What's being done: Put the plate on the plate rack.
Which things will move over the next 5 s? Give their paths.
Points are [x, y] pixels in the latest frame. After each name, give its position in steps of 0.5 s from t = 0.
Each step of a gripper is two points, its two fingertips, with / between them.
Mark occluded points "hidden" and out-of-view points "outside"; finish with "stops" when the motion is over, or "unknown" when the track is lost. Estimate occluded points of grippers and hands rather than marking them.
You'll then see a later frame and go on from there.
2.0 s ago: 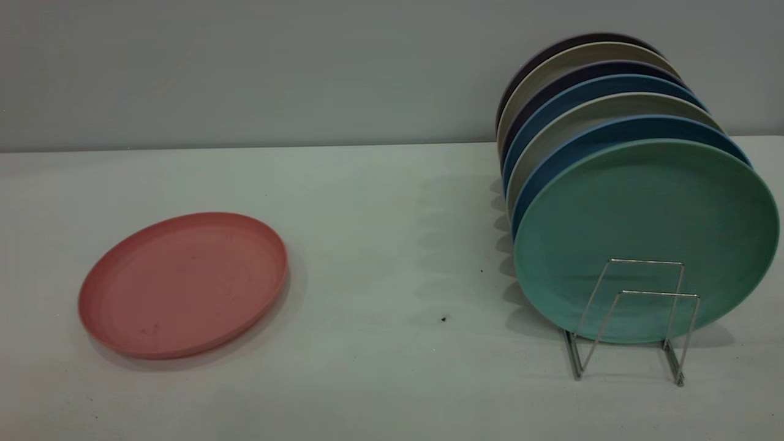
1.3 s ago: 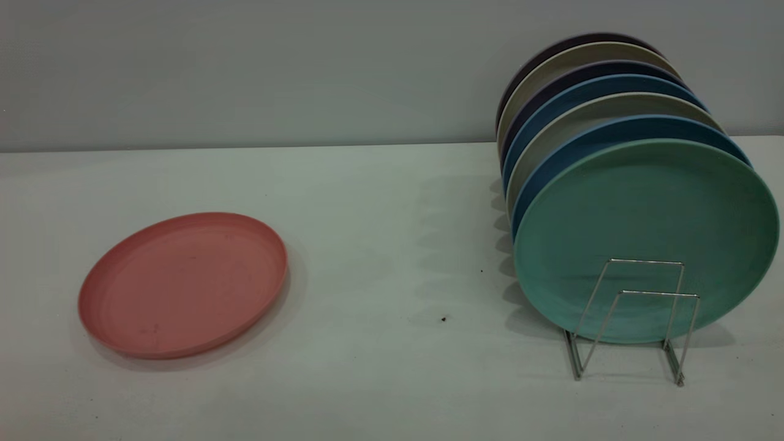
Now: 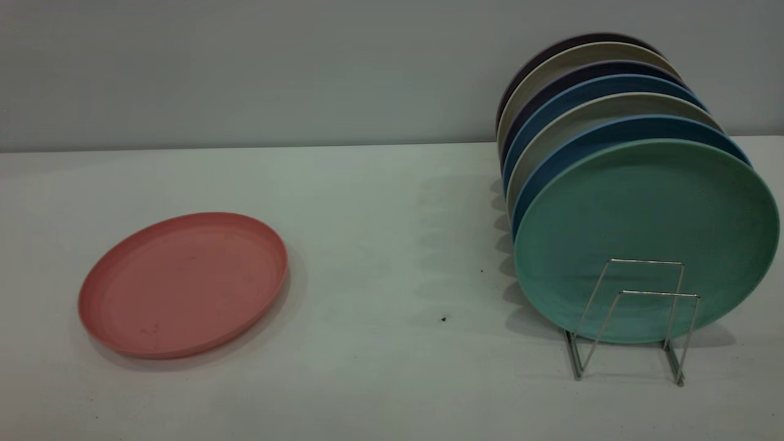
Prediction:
robot's left gripper: outside outside outside outside outside outside outside [1, 148]/[60, 117] outside/[7, 173] [6, 269]/[57, 245] [44, 288]/[92, 269]
robot's right gripper: outside outside outside outside outside outside outside outside outside [714, 138]/[739, 134] [665, 132]/[688, 129]

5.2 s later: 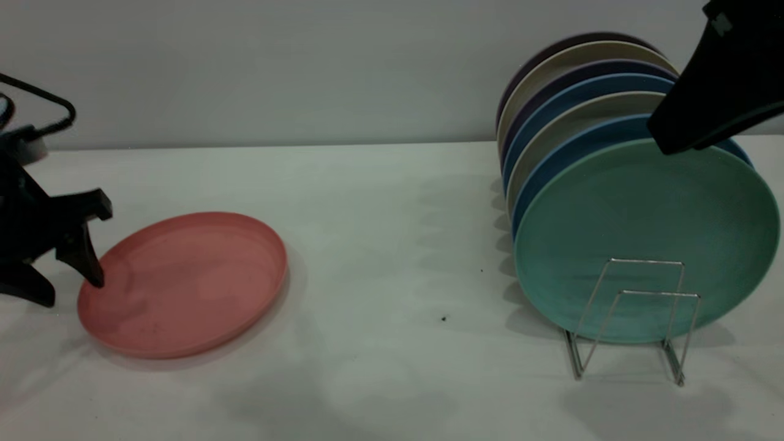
pink plate: [184, 285] [184, 285] [185, 284] [182, 284] [174, 283] [214, 292] [251, 306] [285, 310] [293, 309] [300, 309] [314, 312]
robot's left gripper: [51, 296]/[99, 278] [70, 324]/[114, 308] [93, 316]/[111, 309] [102, 297]/[108, 296] [89, 250]/[91, 250] [151, 207]/[152, 208] [208, 202]/[209, 204] [252, 197]/[252, 199] [245, 190]/[246, 191] [256, 191]/[257, 192] [269, 190]/[270, 191]
robot's right gripper: [662, 139]/[686, 136] [662, 141]/[686, 138] [662, 141]/[686, 138] [657, 145]/[680, 143] [636, 137]/[656, 133] [560, 127]/[574, 122] [484, 131]/[499, 124] [432, 161]/[454, 149] [410, 195]/[433, 181] [396, 224]/[420, 209] [361, 264]/[380, 249]

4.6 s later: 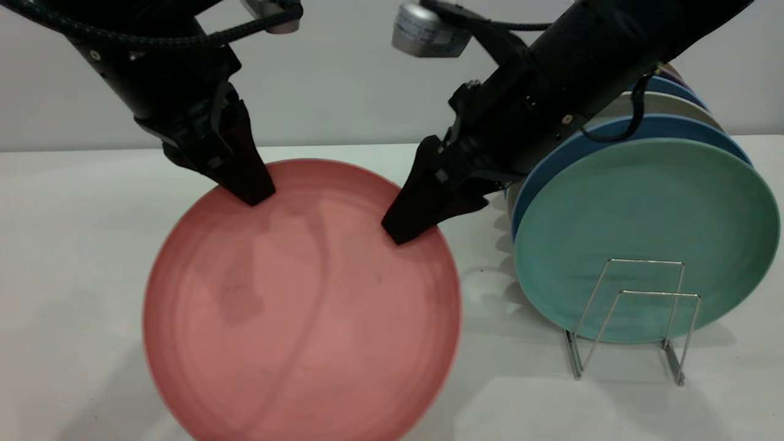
pink plate: [301, 309] [318, 313] [335, 318] [374, 295] [478, 247] [584, 205] [633, 173] [647, 154] [656, 142] [668, 132] [674, 146]
robot's left gripper: [261, 192]/[262, 194] [269, 189]/[270, 191] [261, 197]/[268, 209] [188, 209]/[219, 241] [115, 196]/[156, 210] [103, 183]/[147, 192] [110, 174]/[154, 182] stops
robot's right gripper: [392, 232]/[416, 217] [367, 258]/[376, 252] [380, 262]/[384, 258] [412, 240]/[416, 235] [508, 180]/[512, 174] [609, 130]/[613, 123] [631, 101]/[633, 90] [667, 75]/[670, 63] [653, 60]/[655, 47] [672, 58]/[674, 46] [685, 62]/[688, 51]

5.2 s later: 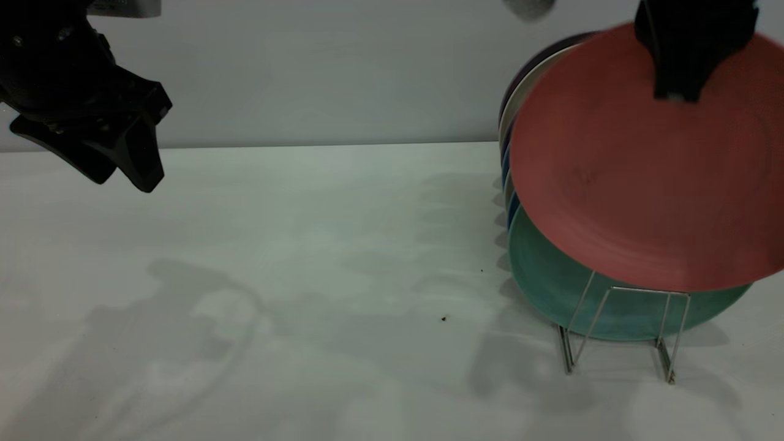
pink plate: [668, 156] [655, 170] [642, 185] [631, 220] [625, 251] [616, 285] stops
wire rack with coloured plates: [619, 224] [618, 227] [616, 231] [615, 237] stops
robot's left gripper: [110, 172]/[155, 181] [114, 168]/[159, 176] [118, 168]/[163, 175] [119, 168]/[163, 175] [119, 168]/[164, 175] [122, 169]/[167, 174] [122, 167]/[166, 174] [72, 35]/[121, 43] outside outside outside
robot's right gripper: [679, 86]/[681, 75] [674, 108]/[676, 96] [654, 119]/[656, 107] [633, 162]/[636, 151] [631, 184]/[634, 169] [632, 198]/[641, 159] [637, 134]/[657, 96] [739, 24]/[778, 0] outside outside outside

